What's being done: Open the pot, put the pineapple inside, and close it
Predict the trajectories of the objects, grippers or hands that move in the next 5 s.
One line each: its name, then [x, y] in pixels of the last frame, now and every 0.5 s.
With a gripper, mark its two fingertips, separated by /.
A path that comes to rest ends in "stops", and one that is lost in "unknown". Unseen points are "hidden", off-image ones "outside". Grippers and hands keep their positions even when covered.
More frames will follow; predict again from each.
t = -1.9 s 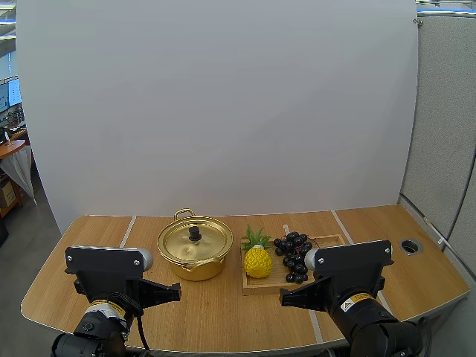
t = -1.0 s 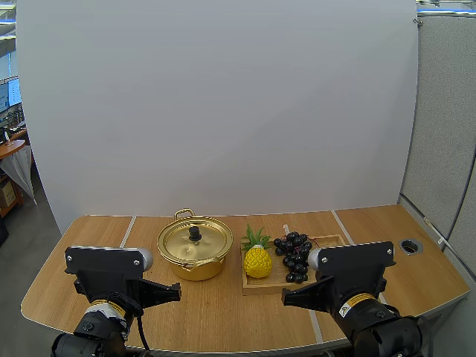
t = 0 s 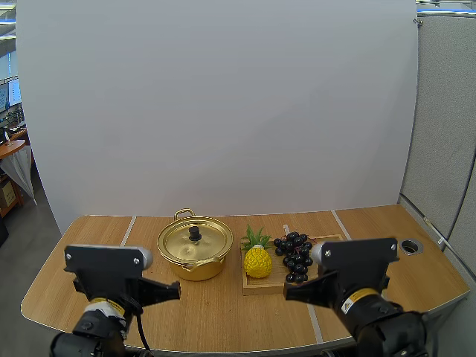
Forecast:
gold pot lid: [195, 239] [195, 239] [195, 239] [195, 239] [195, 239] [195, 239] [195, 239] [195, 239] [195, 239] [195, 239] [192, 225]
robot's left gripper: [136, 248]/[136, 248] [112, 181]/[112, 181] [112, 186]/[112, 186] [128, 186]/[128, 186] [120, 199]/[156, 206] [158, 212]/[188, 228] [171, 198]/[197, 212] [186, 207]/[207, 222] [188, 210]/[209, 223] [186, 216]/[206, 228] [192, 212]/[200, 217]
robot's right gripper: [327, 254]/[327, 254] [339, 203]/[339, 203] [327, 209]/[327, 209] [300, 236]/[321, 234] [291, 241]/[330, 232] [291, 232]/[331, 224] [291, 232]/[330, 223] [288, 231]/[327, 224] [288, 231]/[327, 224] [288, 231]/[327, 224] [288, 226]/[328, 219]

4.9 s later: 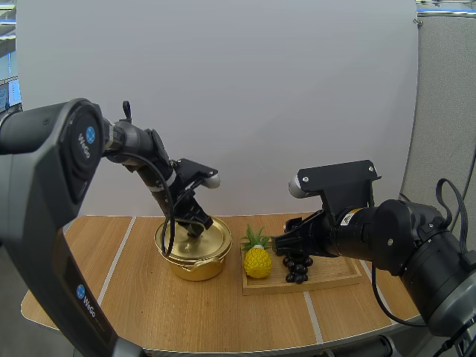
gold pot lid: [193, 237] [187, 174] [170, 31] [162, 14] [155, 0] stops
toy pineapple: [257, 256] [257, 256] [257, 256] [257, 256] [257, 256] [257, 256] [257, 256] [257, 256] [257, 256] [257, 256] [255, 236]
robot's left gripper: [193, 219]/[201, 224] [186, 155]/[196, 160] [165, 5]/[179, 8] outside stops
robot's right gripper: [288, 228]/[328, 221] [288, 224]/[328, 217] [287, 223]/[326, 217] [274, 210]/[313, 208] [245, 204]/[280, 206] [241, 210]/[276, 212] [237, 232]/[271, 234] [239, 237]/[272, 239] [240, 249]/[271, 251] [240, 255]/[271, 256] [240, 241]/[269, 242]

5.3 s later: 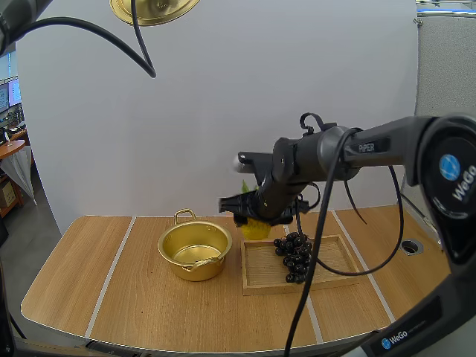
gold pot lid: [155, 0] [155, 0] [155, 0] [155, 0] [155, 0] [155, 0] [155, 0] [155, 0] [158, 8] [170, 76] [179, 171]
toy pineapple: [254, 216] [205, 213] [203, 230] [200, 243] [198, 248] stops
robot's left gripper: outside outside outside outside outside outside outside outside outside [166, 41]/[179, 46] [180, 159]/[188, 164]
robot's right gripper: [238, 217]/[268, 218] [192, 214]/[221, 209] [187, 236]/[214, 231] [186, 247]/[213, 240] [184, 249]/[214, 241] [184, 194]/[218, 187] [228, 182]/[229, 181] [260, 159]/[260, 159] [264, 157]/[264, 157] stops

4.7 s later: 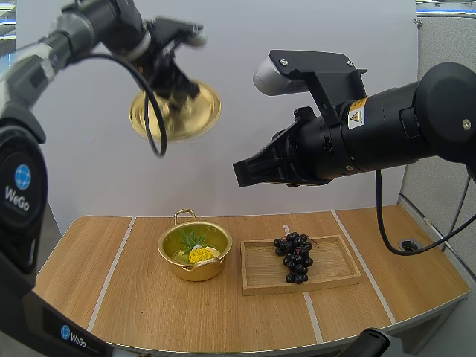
gold pot lid: [175, 111] [182, 210] [189, 221] [195, 231] [195, 238] stops
robot's left gripper: [173, 80]/[184, 85] [182, 186]/[190, 192] [192, 203]/[199, 208] [195, 211]/[202, 216] [196, 219]/[203, 224] [192, 219]/[208, 231] [185, 181]/[204, 199] [152, 68]/[179, 99] [114, 7]/[150, 42] [105, 26]/[105, 26] [52, 24]/[52, 24]
robot's right gripper: [264, 157]/[264, 157] [264, 158]/[264, 158] [264, 158]/[264, 158] [264, 158]/[264, 158] [264, 158]/[264, 158] [264, 158]/[264, 158] [264, 158]/[264, 158] [264, 158]/[264, 158] [264, 158]/[264, 158] [318, 124]/[318, 124] [384, 78]/[384, 78]

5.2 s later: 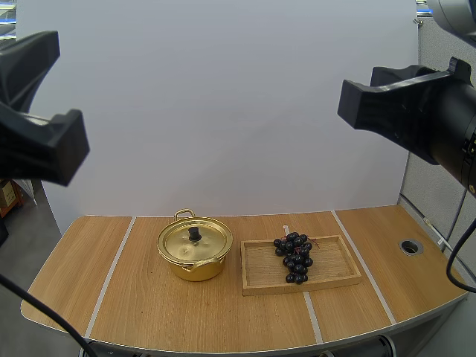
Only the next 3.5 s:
robot's left gripper: [52, 31]/[52, 31] [99, 116]/[99, 116] [137, 205]/[137, 205] [145, 235]/[145, 235] [151, 257]/[151, 257] stops
robot's right gripper: [388, 72]/[388, 72] [354, 126]/[354, 126] [323, 225]/[323, 225] [316, 265]/[316, 265] stops

